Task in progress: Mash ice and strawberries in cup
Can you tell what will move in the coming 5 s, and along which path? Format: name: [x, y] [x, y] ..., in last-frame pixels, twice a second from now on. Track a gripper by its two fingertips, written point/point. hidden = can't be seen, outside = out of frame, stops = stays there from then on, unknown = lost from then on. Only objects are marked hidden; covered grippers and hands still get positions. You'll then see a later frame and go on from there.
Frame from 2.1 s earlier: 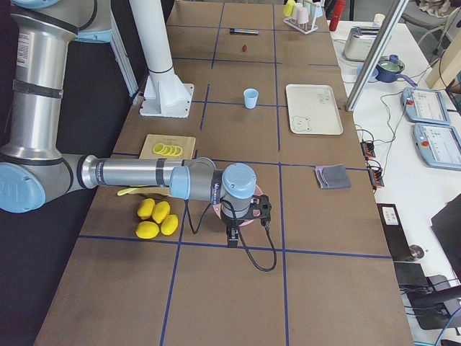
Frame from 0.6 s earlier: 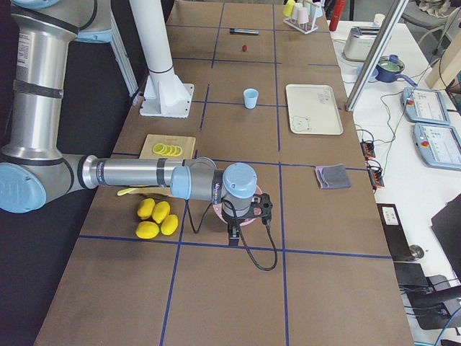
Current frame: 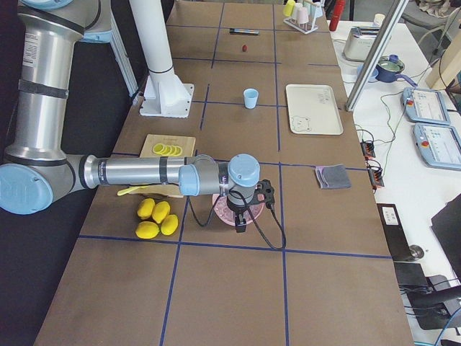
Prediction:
clear ice cube: hidden [248, 203] [248, 203] [248, 203] [248, 203] [249, 199] [256, 181] [254, 150] [253, 118] [252, 88] [251, 89]
robot's right gripper: [235, 203]/[239, 226] [239, 186]/[243, 207] [241, 188]/[245, 206] [243, 192]/[247, 208] [244, 196]/[246, 207] [245, 197]/[246, 201] [254, 176]/[256, 180] [258, 136]/[258, 140] [252, 100]/[250, 104] [253, 87]/[251, 90] [253, 87]/[251, 90]

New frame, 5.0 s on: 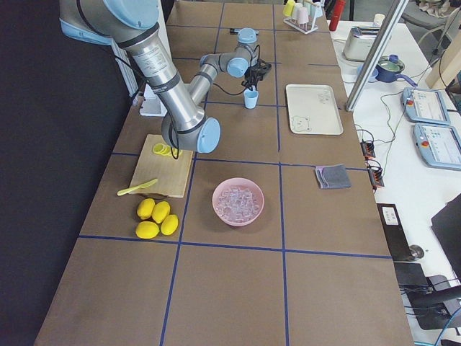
robot's right gripper: [253, 87]/[251, 90] [256, 83]/[247, 94] [256, 93]/[246, 106] [251, 129]/[243, 144] [243, 165]/[232, 180] [242, 181]/[229, 193] [241, 189]/[228, 199] [240, 191]/[229, 200] [239, 193]/[228, 201] stops

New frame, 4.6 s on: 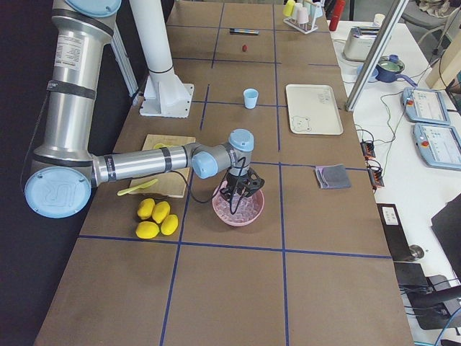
clear ice cube: [236, 199] [236, 195] [236, 190] [240, 149] [246, 107] [248, 89] hidden hidden hidden hidden hidden
robot's right gripper: [239, 194]/[229, 201] [236, 195]/[230, 199] [237, 187]/[232, 191] [246, 150]/[242, 155] [249, 104]/[245, 108] [251, 86]/[248, 90] [252, 86]/[249, 90] [252, 87]/[248, 91] [254, 85]/[247, 92] [255, 96]/[248, 104] [243, 134]/[236, 147]

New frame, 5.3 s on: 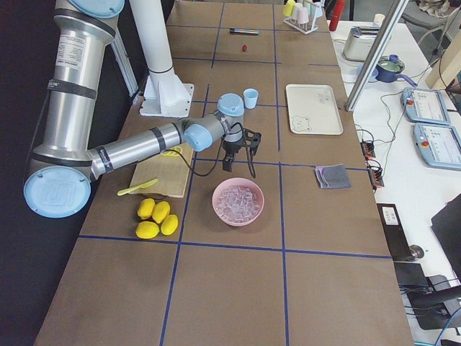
clear ice cube: [234, 215] [234, 215] [234, 215] [234, 215] [236, 206] [239, 192] [243, 163] [248, 120] [249, 103] [249, 87] [248, 90]
robot's right gripper: [236, 154]/[230, 171] [234, 181]/[230, 198] [232, 194]/[231, 210] [234, 200]/[233, 216] [234, 205]/[234, 213] [237, 200]/[237, 205] [249, 160]/[248, 164] [251, 105]/[248, 109] [254, 82]/[251, 85] [253, 85]/[251, 88] [251, 88]/[248, 92]

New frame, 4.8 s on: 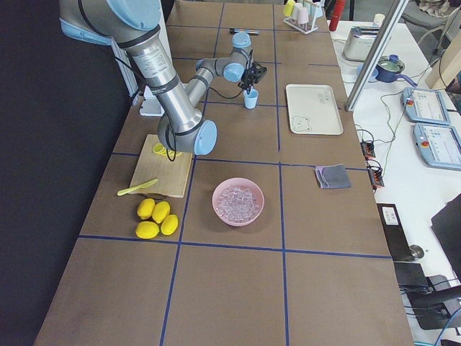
red strawberry: hidden hidden hidden hidden [244, 48] [244, 48] [244, 48] [244, 48] [244, 48] [245, 58] [247, 75]
robot's left gripper: outside outside outside [252, 11]/[251, 16] [247, 33]/[246, 39] [246, 40]/[246, 48] [245, 43]/[245, 51] [246, 45]/[245, 53] [245, 49]/[245, 52] [248, 55]/[248, 56] [246, 78]/[247, 79]
robot's right gripper: [251, 88]/[249, 91] [253, 87]/[247, 93] [260, 89]/[249, 101] [254, 123]/[245, 140] [248, 147]/[240, 166] stops

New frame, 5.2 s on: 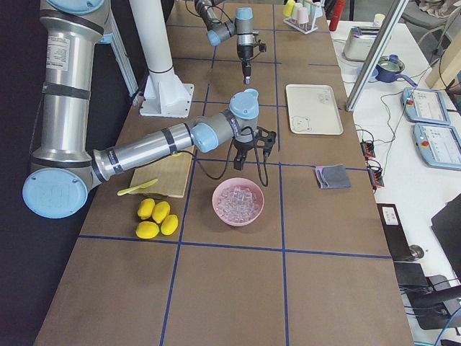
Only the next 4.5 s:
robot's left gripper: [247, 84]/[248, 85] [252, 86]/[253, 87] [254, 86]/[255, 87] [254, 85]/[256, 86] [254, 78]/[256, 80] [261, 43]/[260, 45] [262, 22]/[259, 25] [262, 17]/[260, 22] [260, 19]/[259, 25] [255, 25]/[253, 31]
robot's right gripper: [248, 148]/[241, 167] [248, 148]/[241, 167] [248, 148]/[241, 167] [248, 149]/[241, 168] [248, 149]/[241, 169] [247, 150]/[240, 170] [247, 155]/[239, 174] [248, 164]/[243, 184] [243, 172]/[240, 193] [243, 172]/[240, 193]

